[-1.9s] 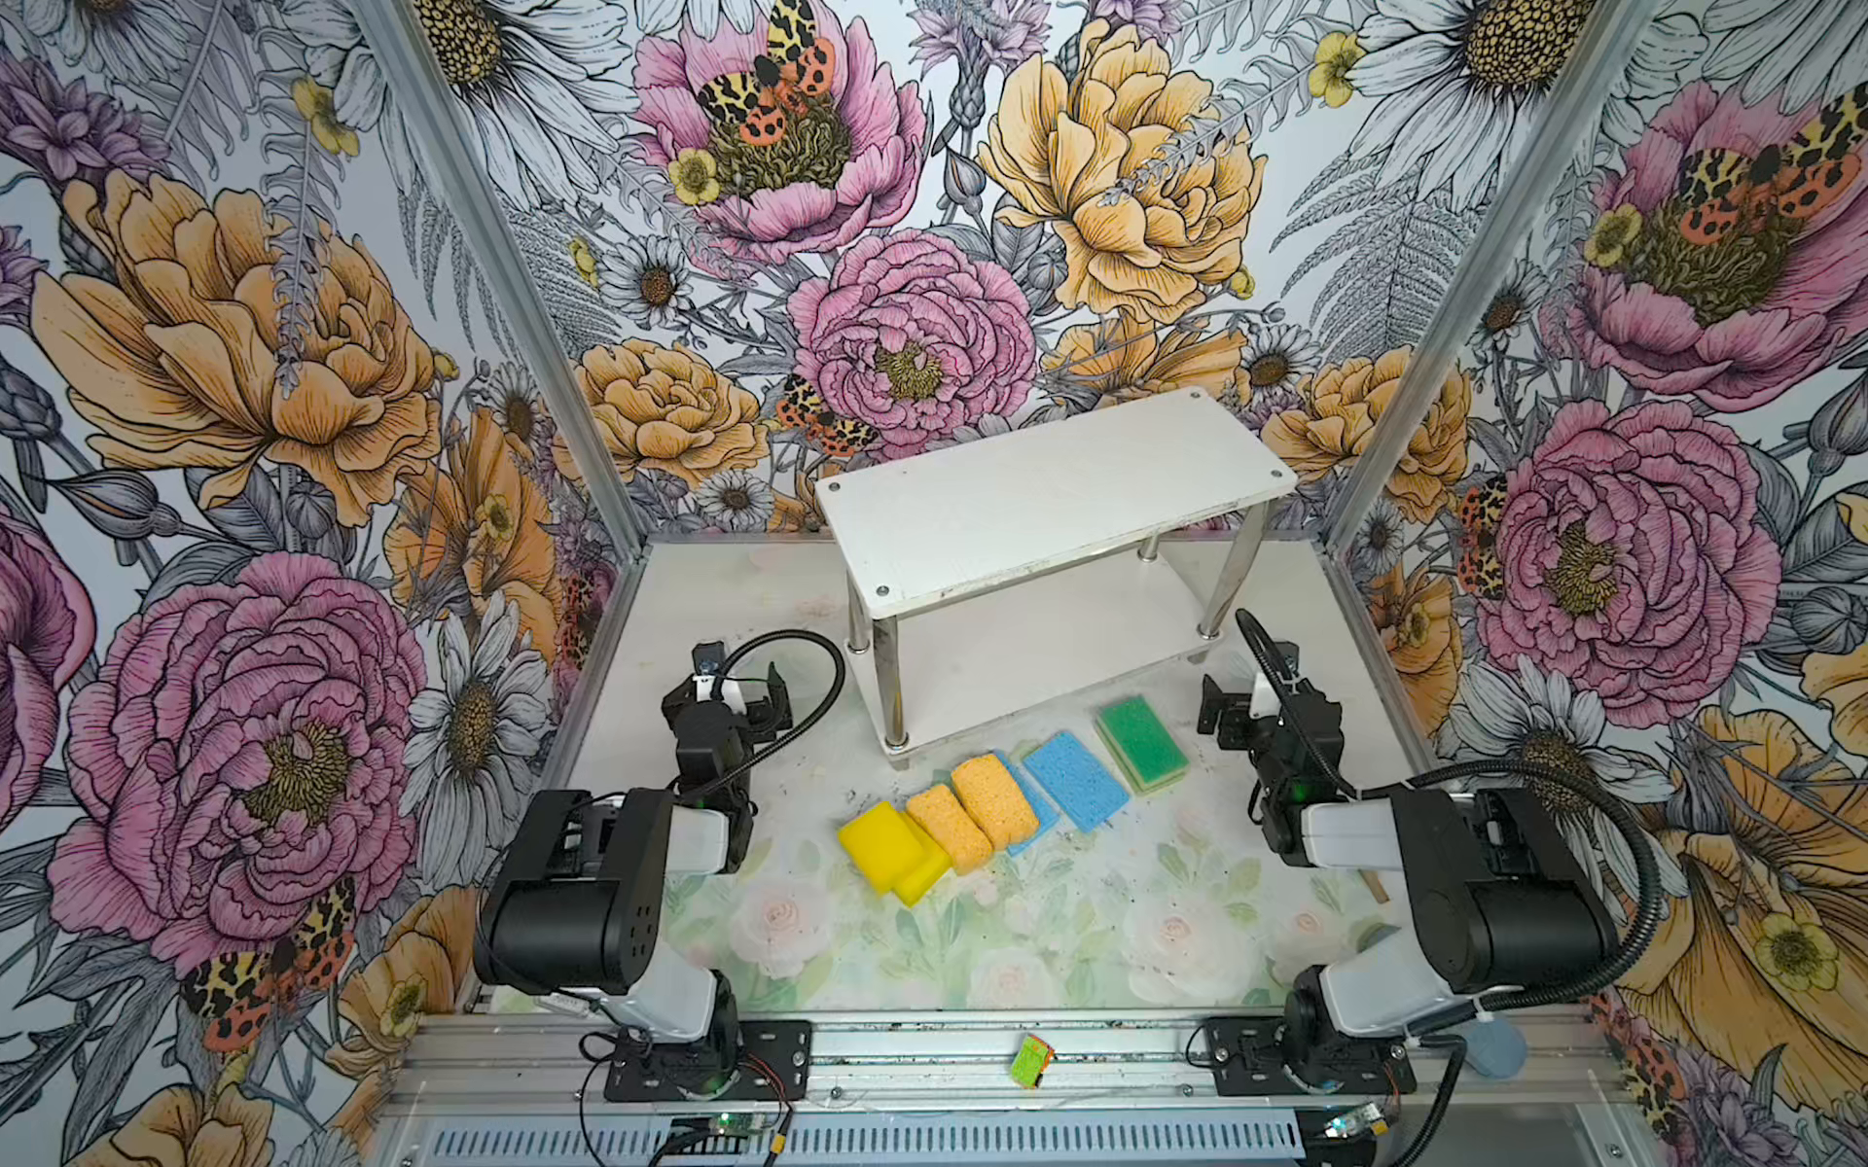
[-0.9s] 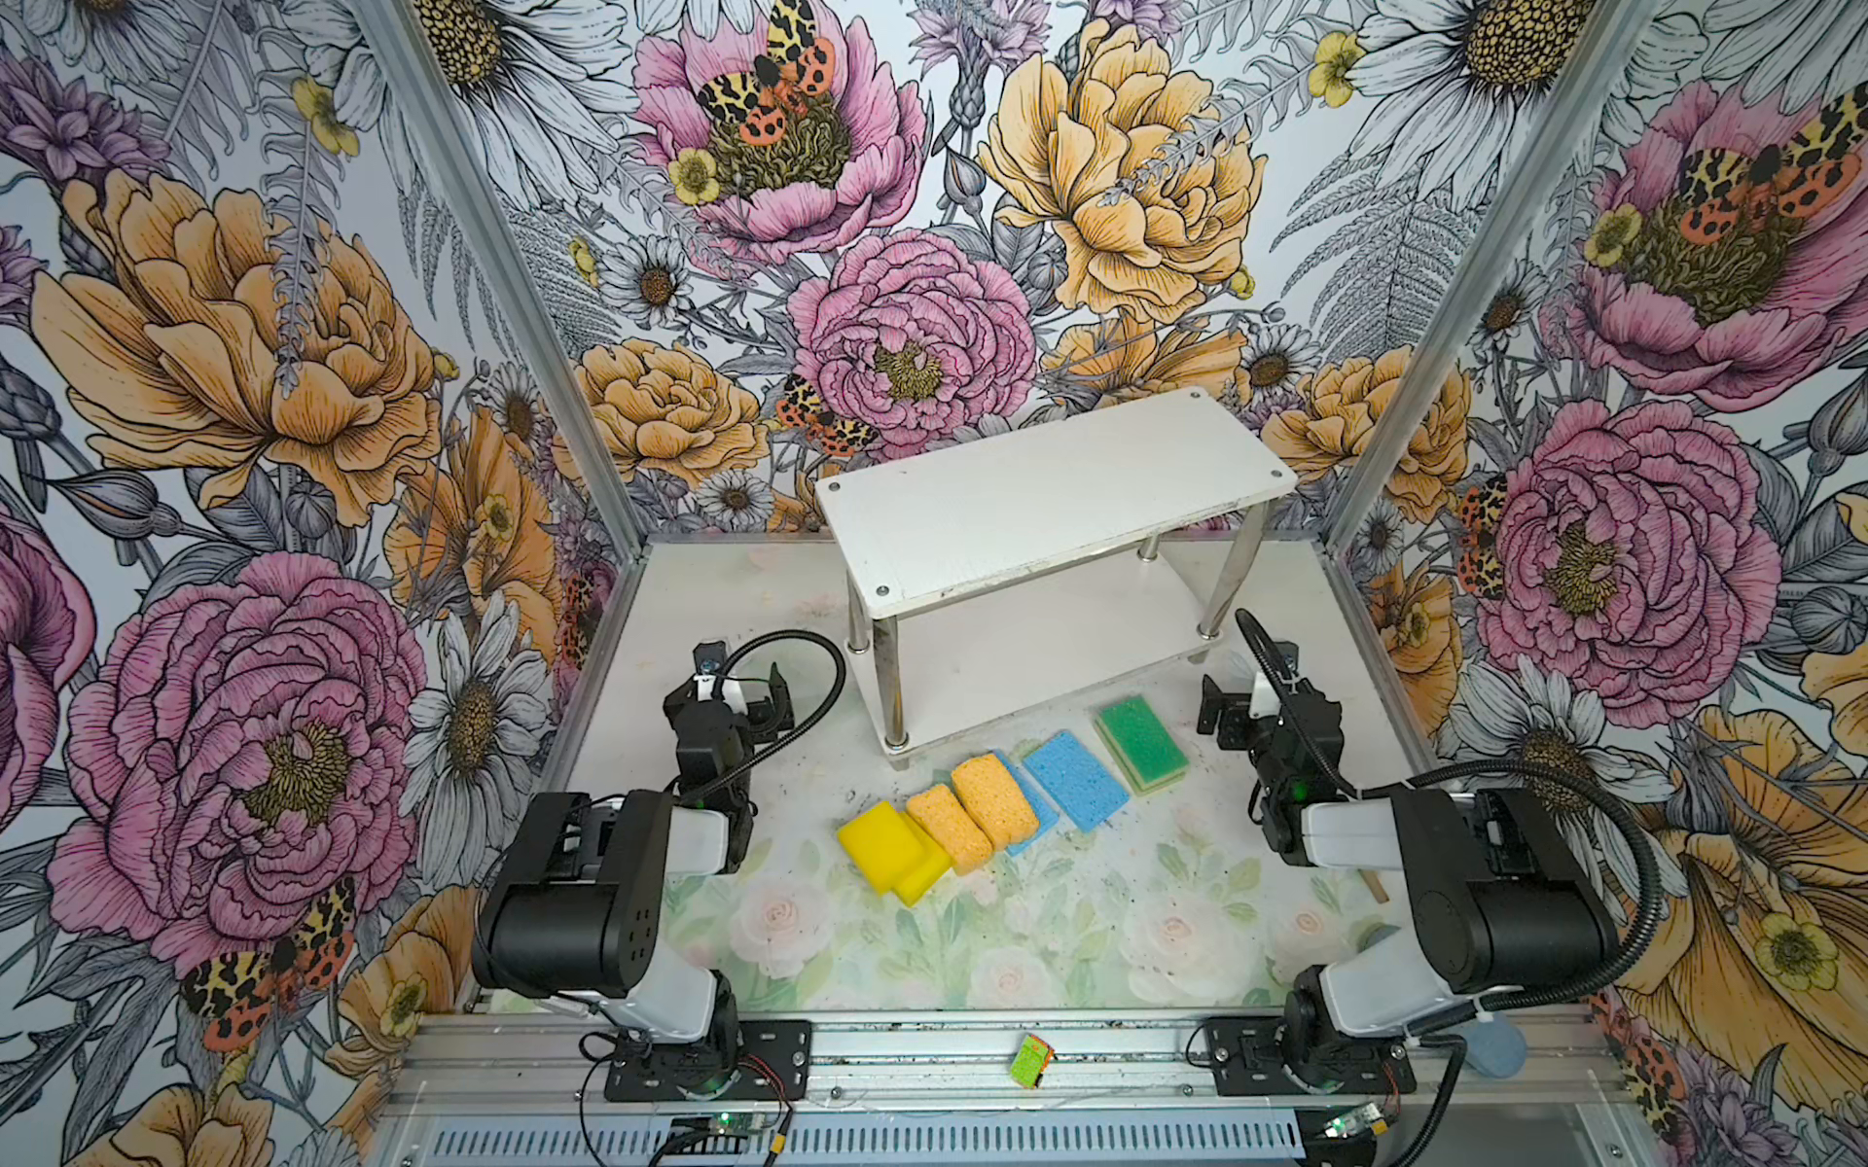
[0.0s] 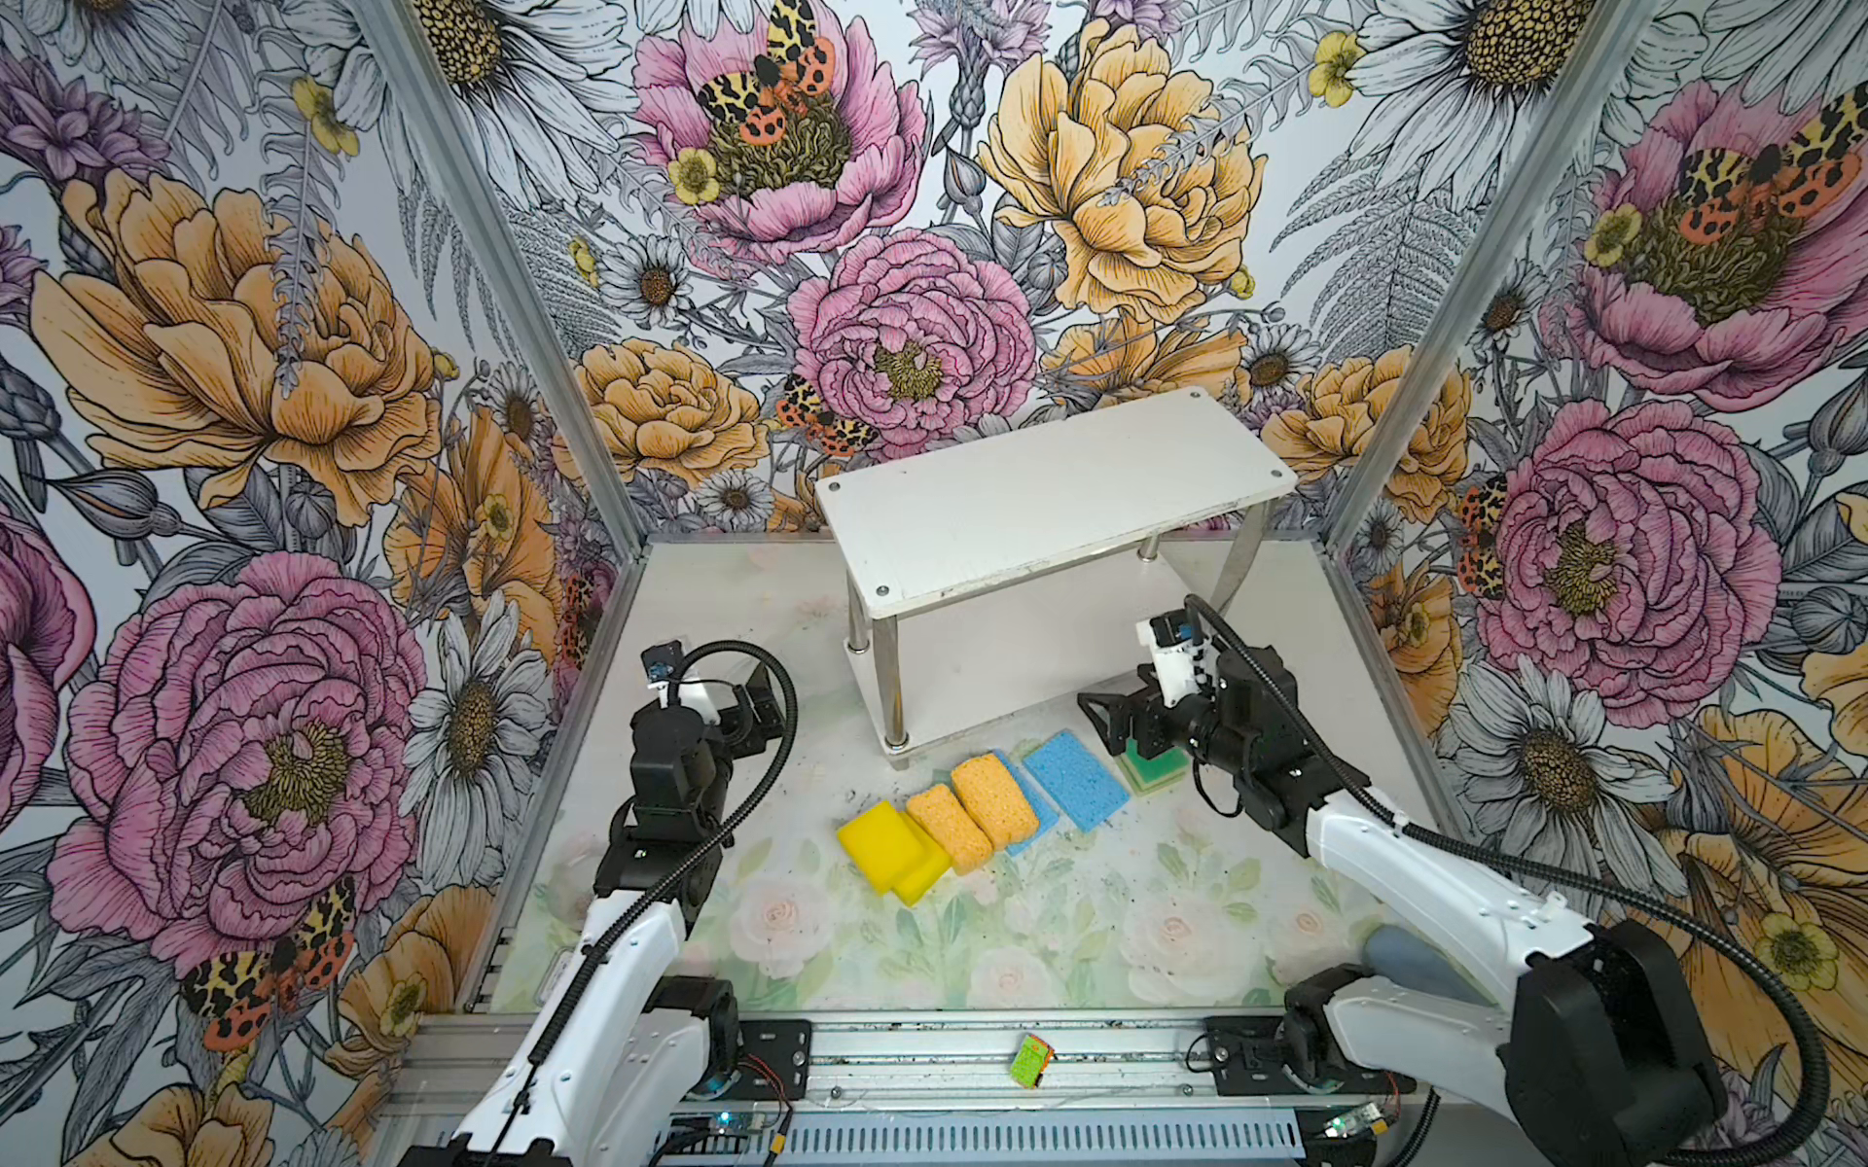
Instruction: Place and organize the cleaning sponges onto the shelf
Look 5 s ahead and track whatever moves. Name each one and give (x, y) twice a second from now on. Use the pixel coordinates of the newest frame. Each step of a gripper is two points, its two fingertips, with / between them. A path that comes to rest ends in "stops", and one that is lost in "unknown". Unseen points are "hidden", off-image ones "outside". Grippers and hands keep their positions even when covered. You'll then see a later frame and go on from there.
robot's left gripper: (683, 688)/(763, 668) (695, 722)/(764, 693) (723, 749)/(781, 714) (751, 765)/(800, 724) (759, 771)/(806, 729) stops
robot's right gripper: (1080, 698)/(1138, 672) (957, 799)/(1013, 746) (860, 838)/(921, 779) (856, 848)/(922, 796) (854, 874)/(915, 817) (852, 885)/(909, 826) (854, 887)/(908, 829) (856, 885)/(908, 831) (861, 878)/(904, 833) (866, 873)/(898, 839) (871, 866)/(895, 842)

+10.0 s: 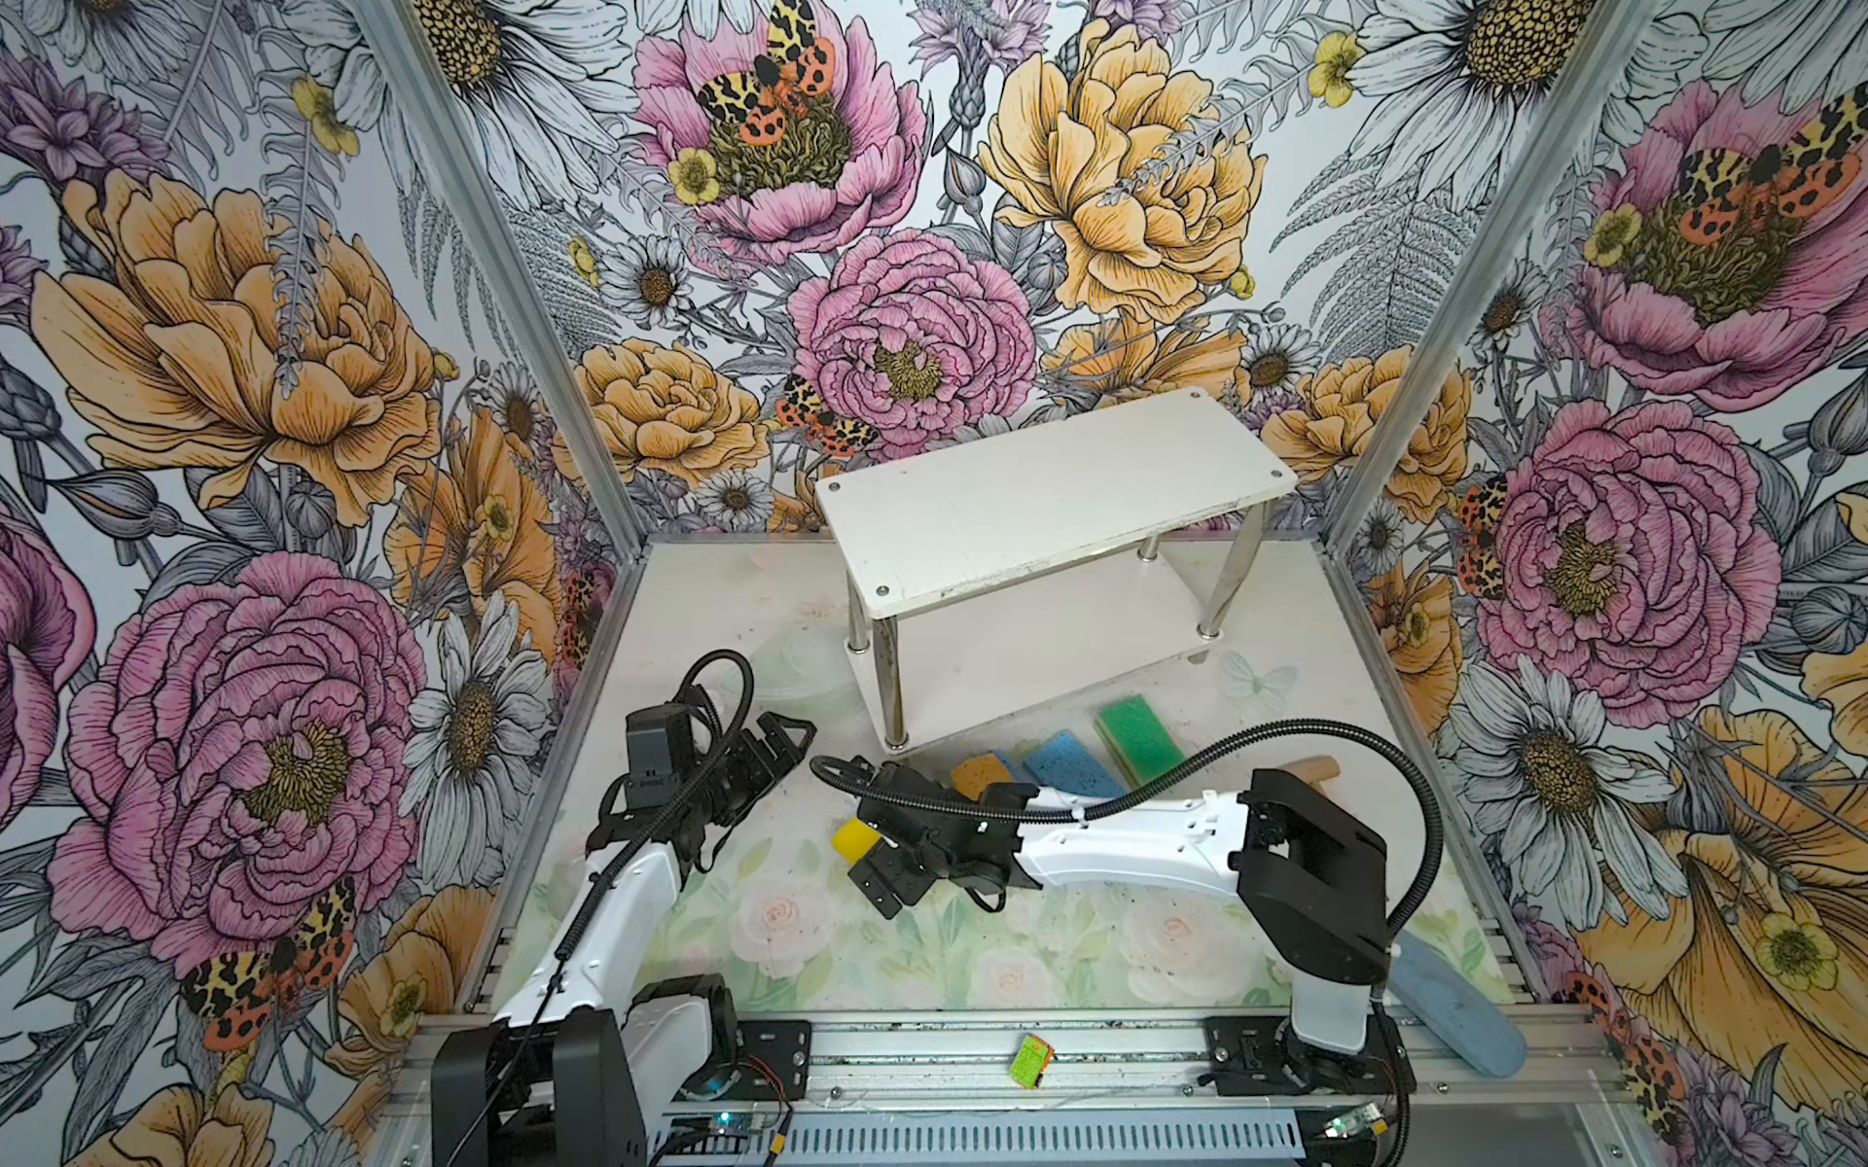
yellow sponge: (873, 843) (873, 843) (873, 840) (873, 840) (873, 836) (876, 824) (900, 791) (959, 707) (1091, 574) (1179, 505) (1197, 578)
robot's right gripper: (863, 875)/(918, 817) (863, 878)/(916, 821) (866, 875)/(917, 820) (870, 875)/(916, 825) (878, 865)/(911, 830) (880, 845)/(907, 816) (906, 818)/(932, 791) (964, 749)/(989, 727) (1087, 610)/(1117, 593) (1181, 533)/(1213, 522) (1198, 610)/(1227, 603)

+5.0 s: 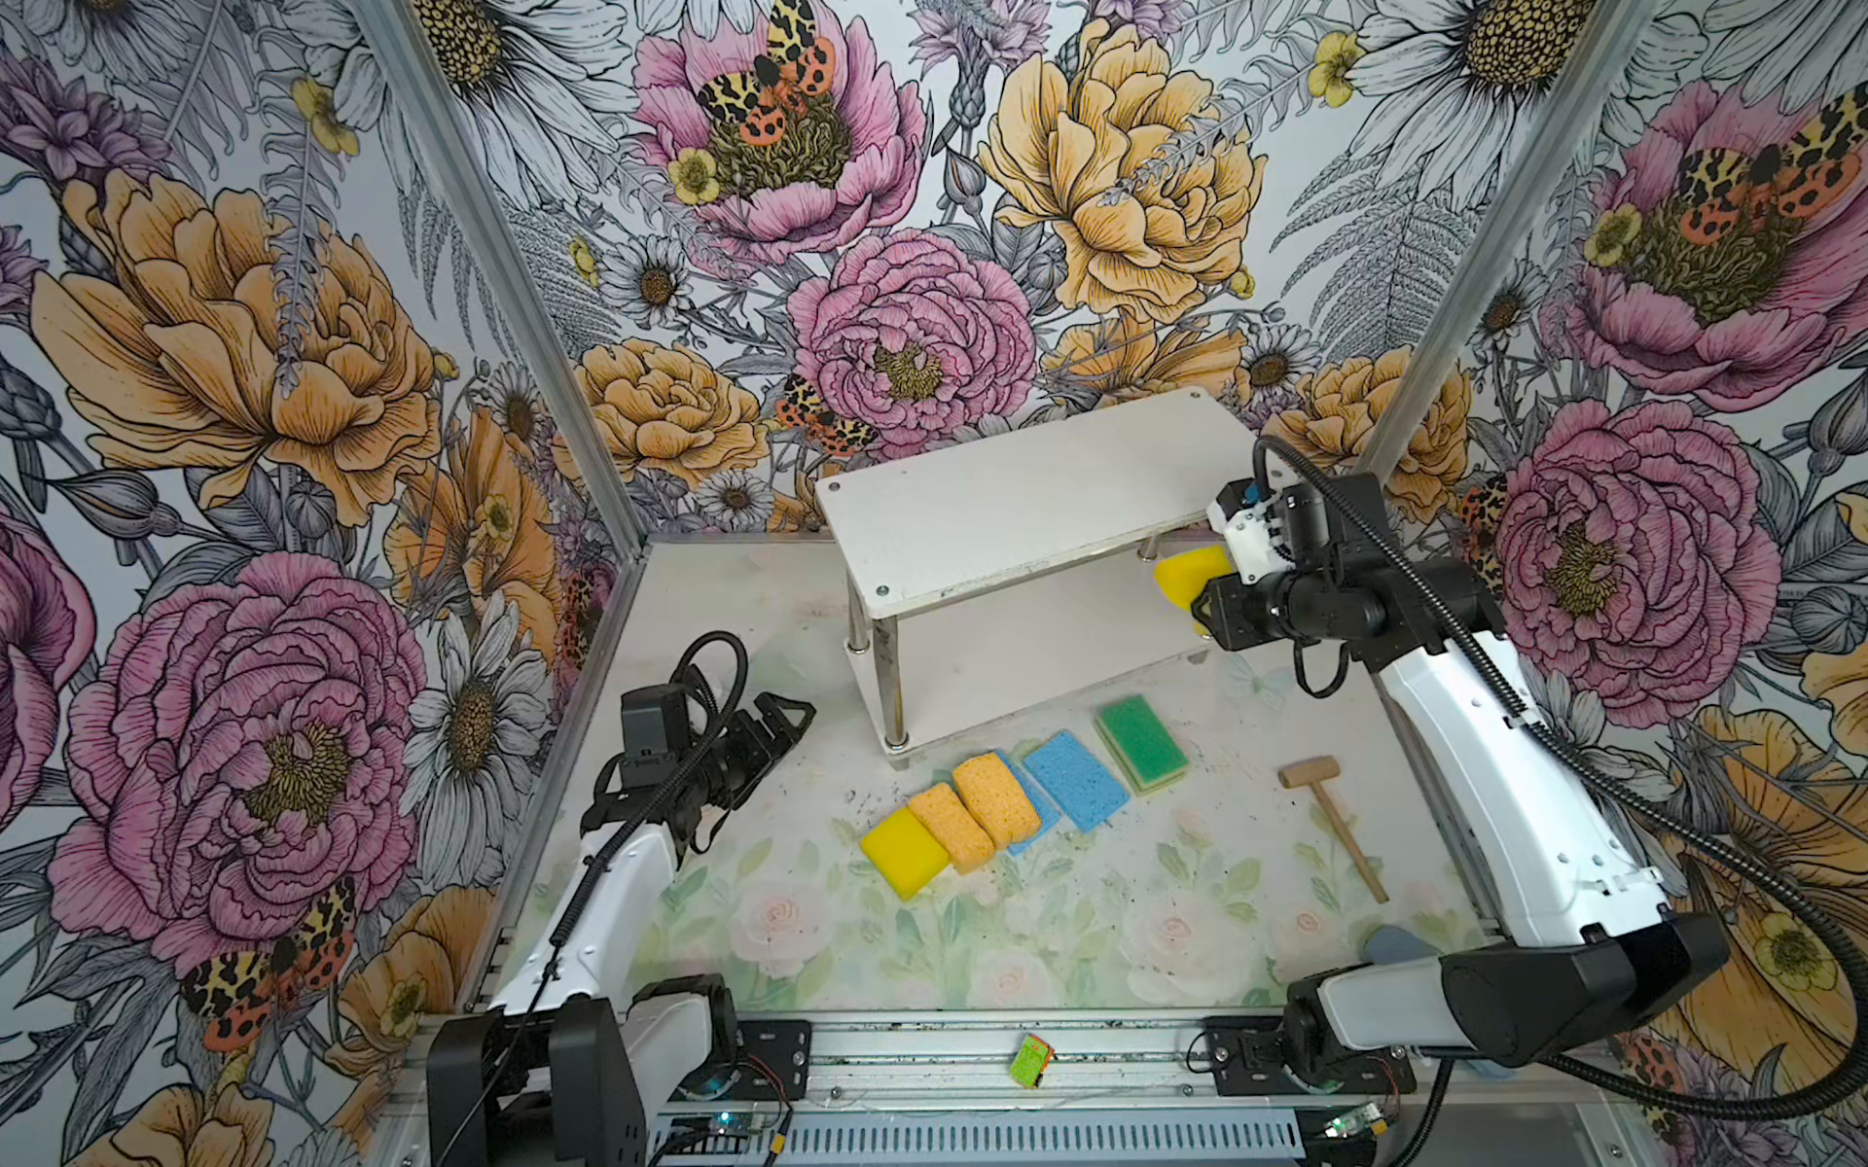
yellow sponge: (1197, 578) (1197, 627) (1194, 619) (1182, 616) (1176, 614) (1166, 606) (1156, 599) stops
robot's right gripper: (1198, 610)/(1227, 603) (1195, 657)/(1221, 653) (1185, 644)/(1209, 641) (1175, 640)/(1197, 638) (1167, 634)/(1188, 634) (1155, 623)/(1176, 624) (1147, 619)/(1169, 620) stops

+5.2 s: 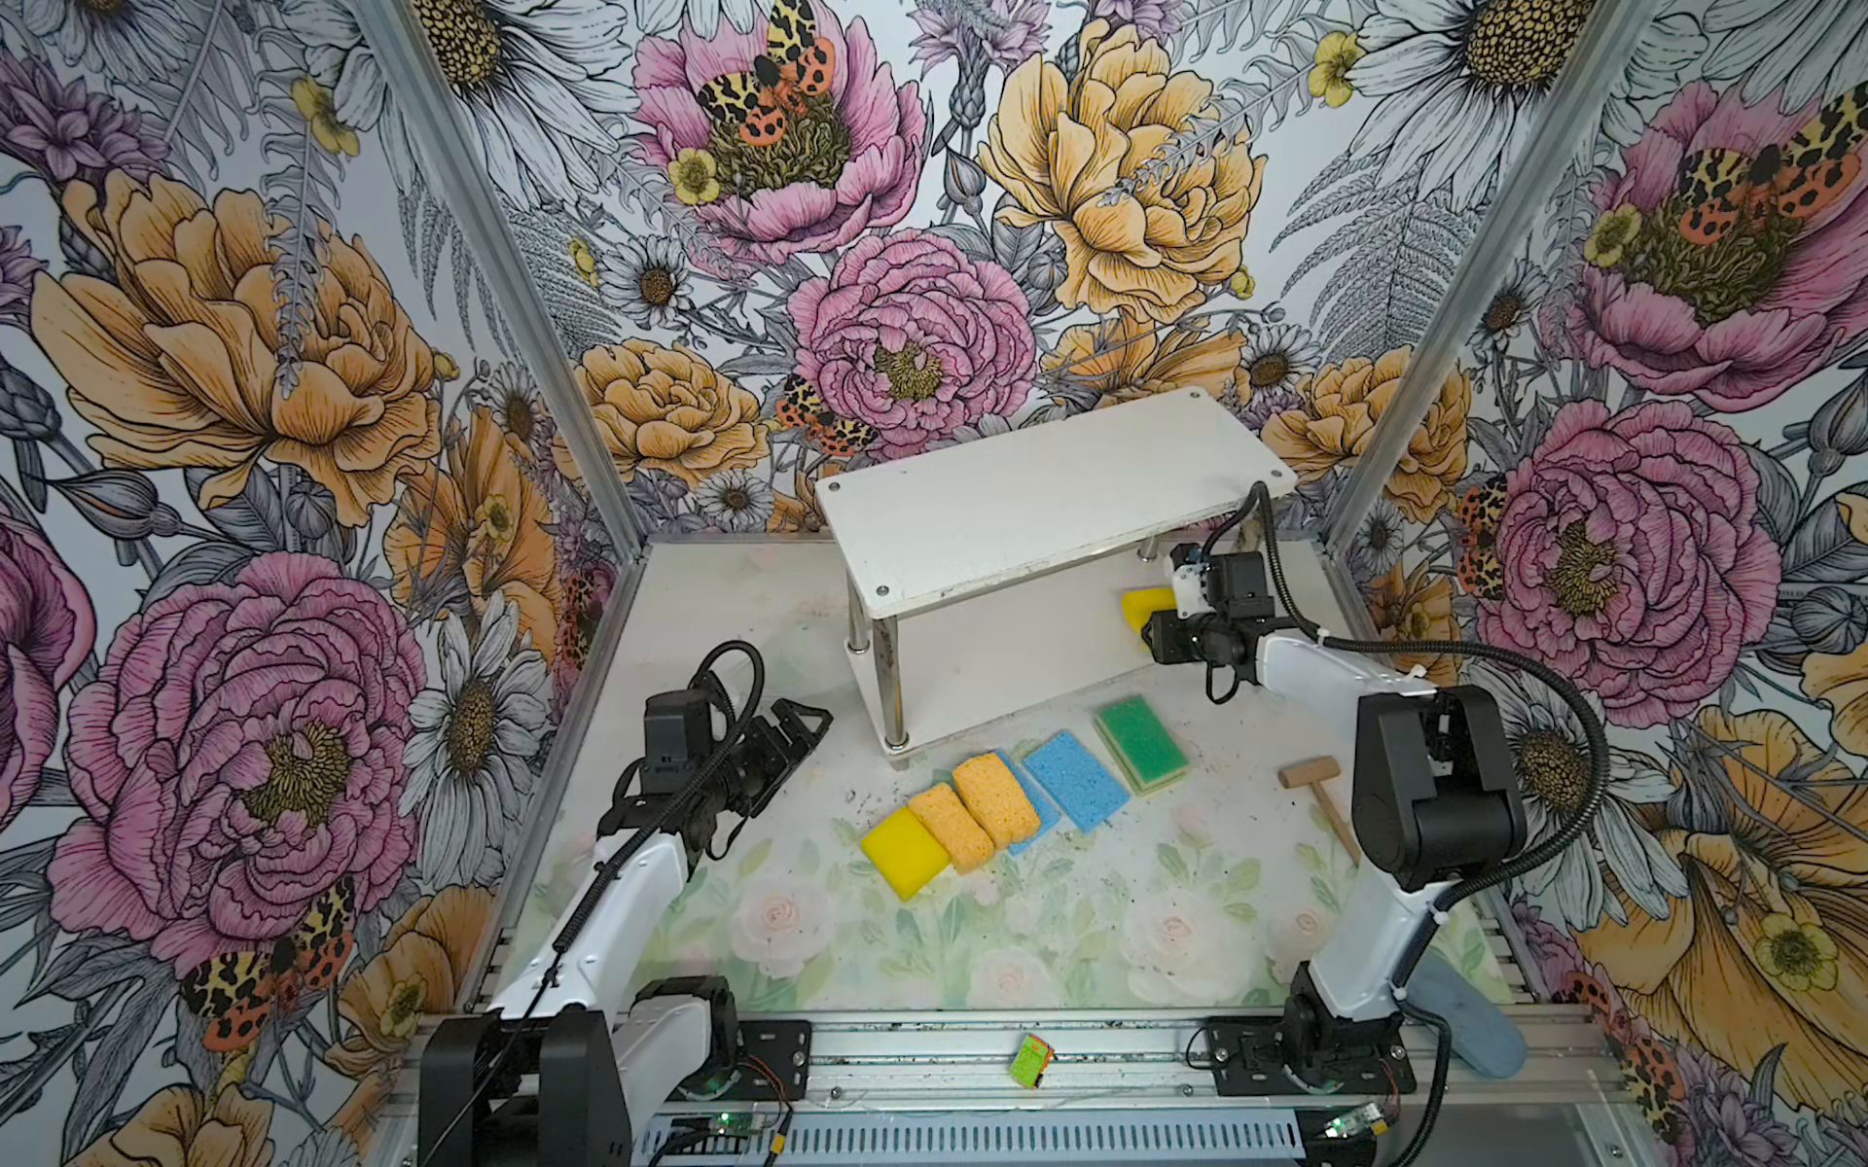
robot's right gripper: (1143, 633)/(1171, 630) (1144, 631)/(1173, 625) (1143, 626)/(1174, 618) (1141, 627)/(1176, 617) (1139, 628)/(1178, 617) (1136, 629)/(1181, 616) (1136, 633)/(1184, 618) (1136, 633)/(1185, 617) (1138, 634)/(1190, 618) (1126, 646)/(1176, 631) (1063, 708)/(1108, 683)

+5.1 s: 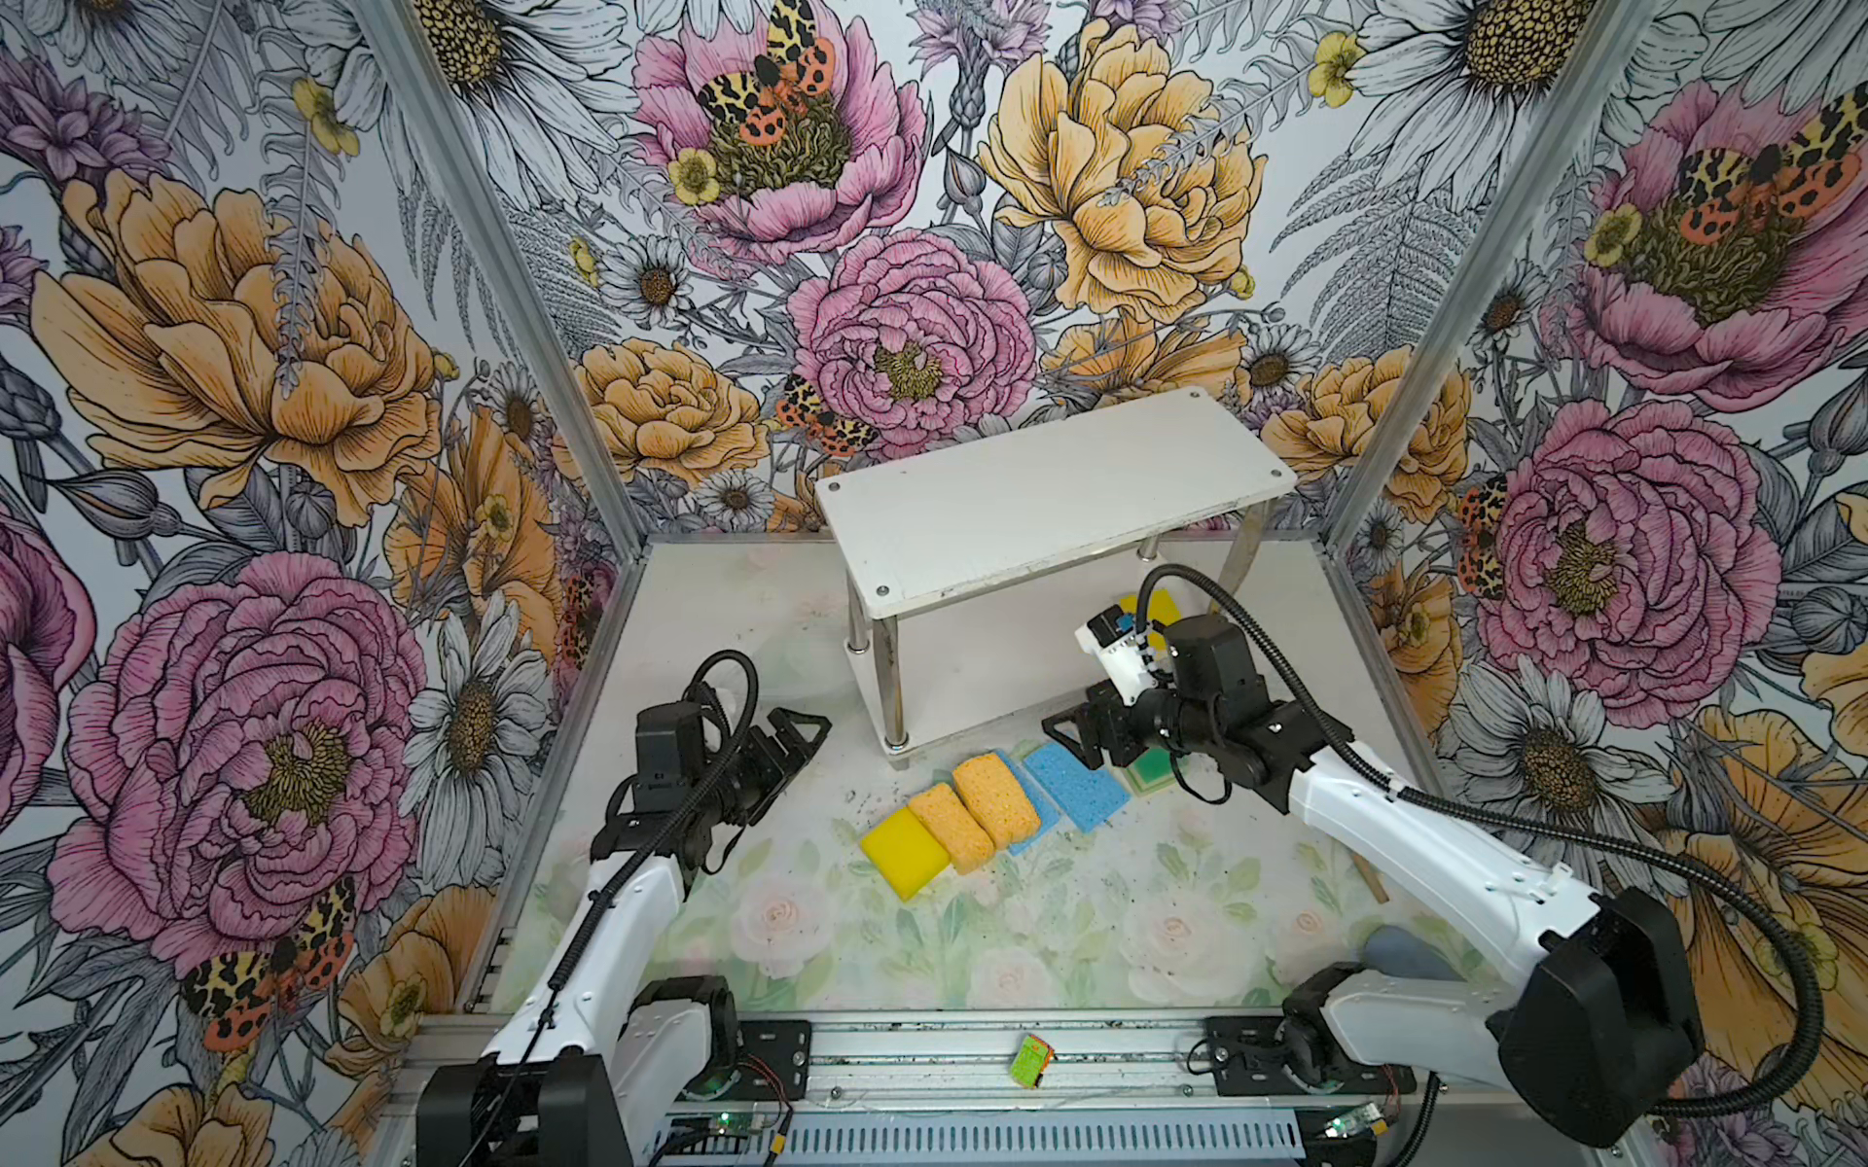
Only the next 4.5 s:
robot's right gripper: (1043, 727)/(1086, 697) (956, 858)/(994, 808) (889, 906)/(931, 856) (882, 883)/(930, 839) (883, 891)/(928, 849) (871, 906)/(912, 860) (879, 899)/(921, 854) (870, 922)/(904, 879) (862, 907)/(904, 854) (871, 899)/(919, 843)

